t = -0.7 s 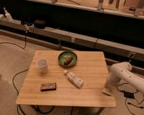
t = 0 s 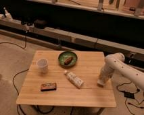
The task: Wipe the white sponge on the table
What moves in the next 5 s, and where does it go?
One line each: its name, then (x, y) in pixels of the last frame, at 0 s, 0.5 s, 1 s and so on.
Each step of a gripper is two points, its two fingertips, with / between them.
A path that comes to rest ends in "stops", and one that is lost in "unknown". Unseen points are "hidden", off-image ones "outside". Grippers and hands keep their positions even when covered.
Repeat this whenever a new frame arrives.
white sponge: (101, 83) (95, 85) (90, 87) (93, 93) (97, 94) (103, 94) (108, 87) (105, 81) (99, 78) (93, 80) (89, 85)
robot's right gripper: (104, 82)/(99, 79) (98, 81)/(92, 78) (94, 86)/(88, 84) (96, 92)/(90, 90) (102, 97)/(96, 94) (110, 95)/(104, 92) (112, 86)/(106, 83) (109, 80)/(104, 77) (102, 77)/(97, 74) (96, 79)/(90, 77) (91, 84)/(85, 82)

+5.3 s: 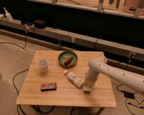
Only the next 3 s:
white sponge: (88, 89) (90, 94) (95, 93) (101, 92) (107, 92) (106, 83) (99, 80)
robot's right gripper: (91, 87)/(85, 86) (93, 93)/(86, 91) (98, 97)/(92, 94) (105, 97)/(99, 94) (112, 91)/(106, 88) (110, 82)/(104, 79) (103, 79)/(97, 76)

